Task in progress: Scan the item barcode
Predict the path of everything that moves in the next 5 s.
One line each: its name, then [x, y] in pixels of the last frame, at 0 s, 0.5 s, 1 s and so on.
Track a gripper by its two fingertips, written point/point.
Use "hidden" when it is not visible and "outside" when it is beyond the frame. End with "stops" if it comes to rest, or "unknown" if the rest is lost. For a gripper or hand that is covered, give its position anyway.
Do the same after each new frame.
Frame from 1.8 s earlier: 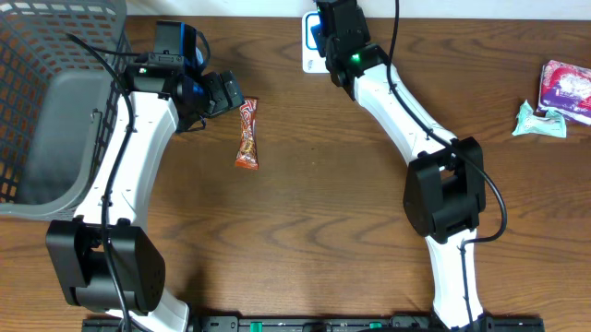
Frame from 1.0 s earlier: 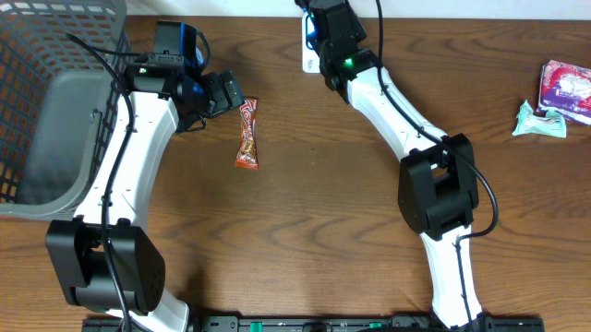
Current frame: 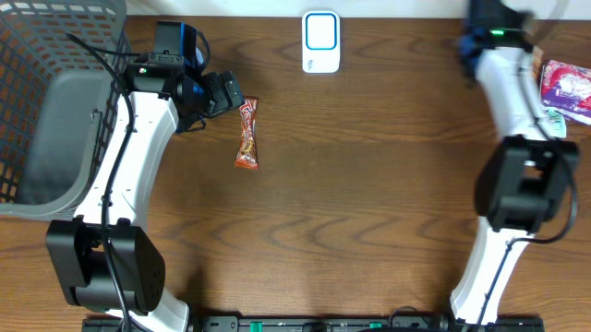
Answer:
small orange packet: [531, 62] [580, 130] [588, 130] hidden hidden [580, 160] stops
robot's left gripper: [197, 113]/[238, 97] [198, 113]/[238, 97] [198, 113]/[238, 97] [198, 113]/[238, 97] [198, 113]/[238, 97] [197, 113]/[238, 97] [198, 113]/[238, 97] [198, 113]/[238, 97] [198, 113]/[238, 97] [200, 108]/[240, 91] [219, 122]/[256, 101]
robot's right gripper: [536, 70]/[536, 70] outside outside [577, 115]/outside [541, 119]/[564, 140] [495, 86]/[529, 106] [417, 78]/[466, 92] [443, 76]/[491, 95] stops

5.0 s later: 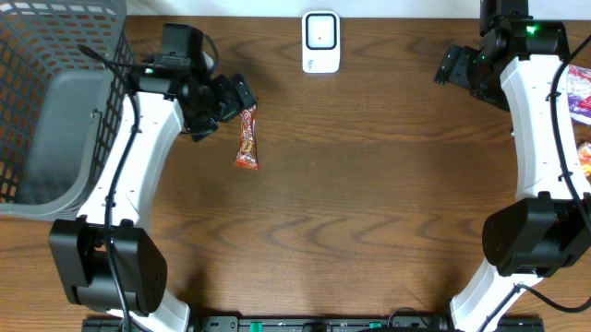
red-brown candy bar: [248, 133] [248, 133] [248, 133] [248, 133] [248, 133] [262, 122] [279, 109] [300, 111] [309, 116] [312, 122] [315, 131]
robot's left gripper: [219, 122]/[256, 101] [217, 116]/[253, 101] [222, 132]/[255, 120] [236, 137]/[261, 130] [238, 138]/[257, 133] [246, 144]/[248, 144] [277, 116]/[279, 115] [314, 122]/[314, 120] [317, 124]/[318, 121] [308, 121]/[310, 119] [320, 140]/[323, 140]

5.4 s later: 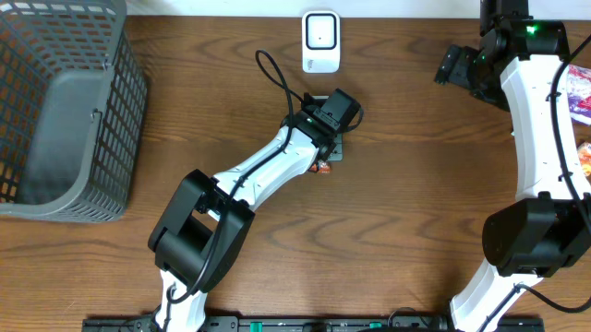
red-brown candy bar: [319, 138] [319, 140] [319, 140] [319, 140] [319, 140] [319, 140] [319, 140] [319, 140] [320, 135] [325, 77] [330, 27]
robot's left gripper: [311, 145]/[325, 145] [285, 124]/[313, 124] [186, 136]/[232, 125] [156, 148]/[201, 133] stops
robot's right gripper: [446, 78]/[493, 98] [446, 78]/[493, 98] [446, 78]/[493, 98] [446, 78]/[493, 98] [432, 79]/[477, 100] [369, 77]/[410, 95] [306, 127]/[330, 127] [314, 143]/[320, 143] [318, 139]/[318, 139] [326, 68]/[326, 68] [338, 4]/[338, 4]

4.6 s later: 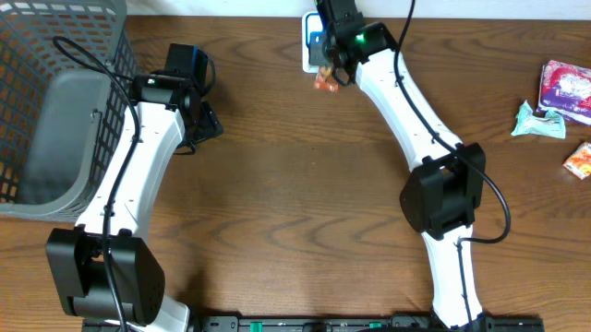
red-brown candy bar: [327, 61] [330, 22] [339, 37] [437, 53] [525, 94] [554, 116] [554, 138] [557, 149] stops
robot's right gripper: [328, 44]/[328, 44] [336, 7]/[336, 7] [338, 30]/[338, 30] [481, 46]/[481, 46] [566, 88]/[566, 88] [573, 109]/[573, 109] [562, 131]/[565, 134] [550, 130]/[586, 153] [542, 106]/outside [491, 165]/[555, 190] [469, 229]/[530, 248]

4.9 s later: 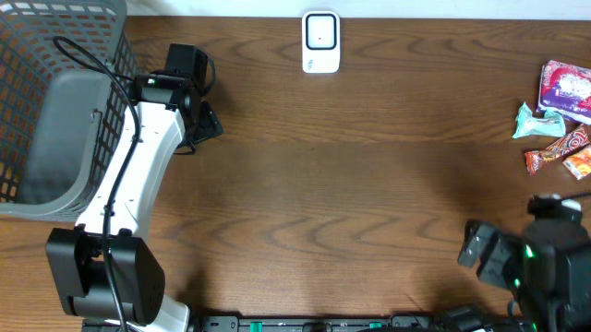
robot's right gripper: [469, 224]/[531, 244] [466, 233]/[526, 252] [466, 234]/[527, 253] [477, 239]/[535, 258] [452, 220]/[508, 224] [433, 197]/[485, 198] [428, 190]/[477, 190] [424, 184]/[471, 184] [423, 187]/[469, 189] stops

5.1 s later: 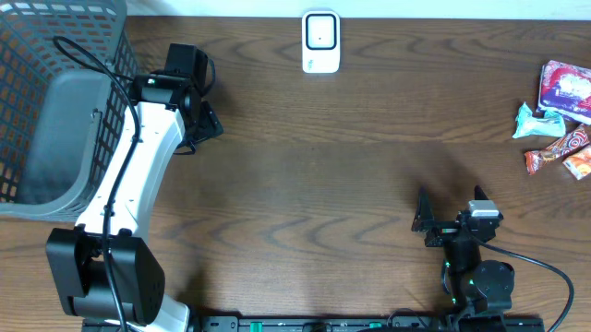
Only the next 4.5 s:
robot's left gripper: [157, 146]/[202, 130] [157, 146]/[202, 130] [157, 146]/[202, 130] [157, 146]/[202, 130] [157, 146]/[202, 130] [157, 146]/[202, 130] [160, 147]/[205, 131] [188, 137]/[234, 127] [183, 175]/[230, 178] [174, 190]/[221, 191]

